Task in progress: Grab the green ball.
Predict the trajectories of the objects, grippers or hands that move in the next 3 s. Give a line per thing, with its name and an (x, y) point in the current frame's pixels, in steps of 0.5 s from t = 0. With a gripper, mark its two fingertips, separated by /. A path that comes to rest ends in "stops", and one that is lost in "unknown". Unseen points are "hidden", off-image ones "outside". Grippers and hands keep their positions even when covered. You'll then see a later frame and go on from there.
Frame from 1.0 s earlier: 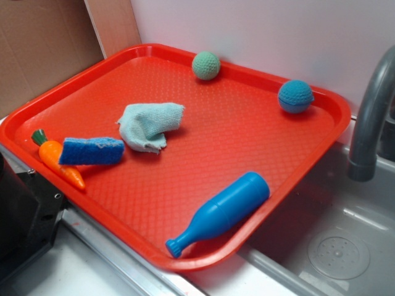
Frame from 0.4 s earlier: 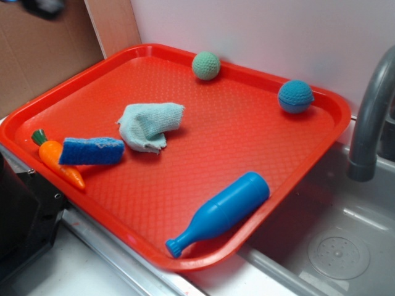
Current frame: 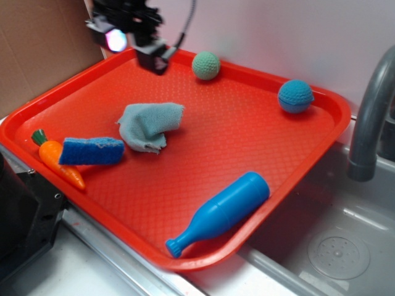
green crocheted ball: (206, 66) hidden hidden (205, 66) (204, 66) (146, 29) (88, 7)
robot's right gripper: (118, 48)/(153, 64) (172, 56)/(203, 69) (183, 68)/(213, 80) (185, 67)/(216, 79) (196, 70)/(223, 79) (142, 30)/(166, 33) (59, 19)/(85, 17)

